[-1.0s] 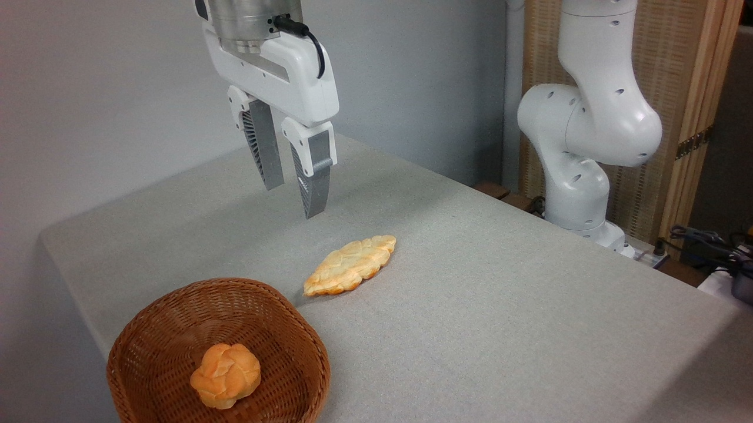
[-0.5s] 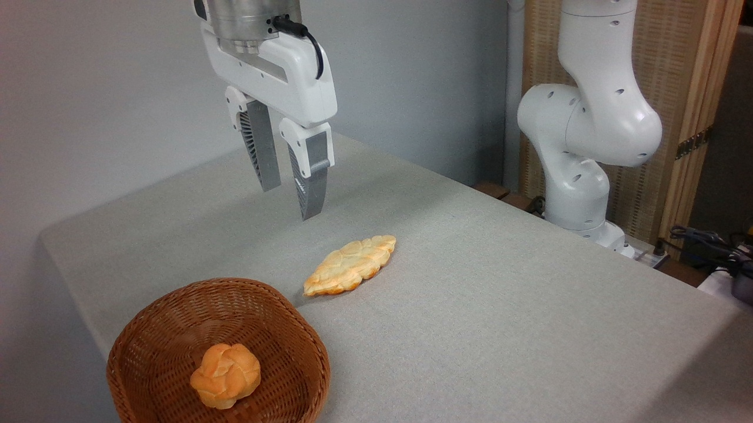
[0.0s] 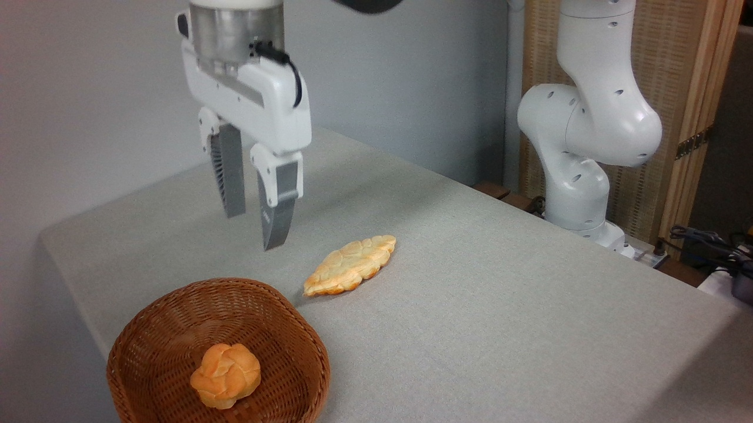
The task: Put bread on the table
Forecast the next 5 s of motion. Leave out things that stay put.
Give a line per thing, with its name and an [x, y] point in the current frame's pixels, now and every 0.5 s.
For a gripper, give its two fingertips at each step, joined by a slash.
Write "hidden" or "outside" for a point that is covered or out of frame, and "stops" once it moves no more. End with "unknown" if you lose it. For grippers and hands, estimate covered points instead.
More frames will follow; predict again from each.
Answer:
round orange bread roll: [226, 375] [226, 378] [227, 381] [227, 383] [226, 382] [237, 359] [302, 255] [375, 307] [391, 336] [371, 318] [376, 327]
robot gripper: [235, 215]/[274, 248] [226, 270]/[261, 302] [217, 325]/[247, 357] [209, 369]/[237, 401] [210, 369]/[234, 398] [224, 350]/[236, 366] [289, 251]/[300, 261] [362, 304]/[369, 315] [366, 313]/[374, 333] [332, 286]/[355, 309] [288, 209]/[331, 229]

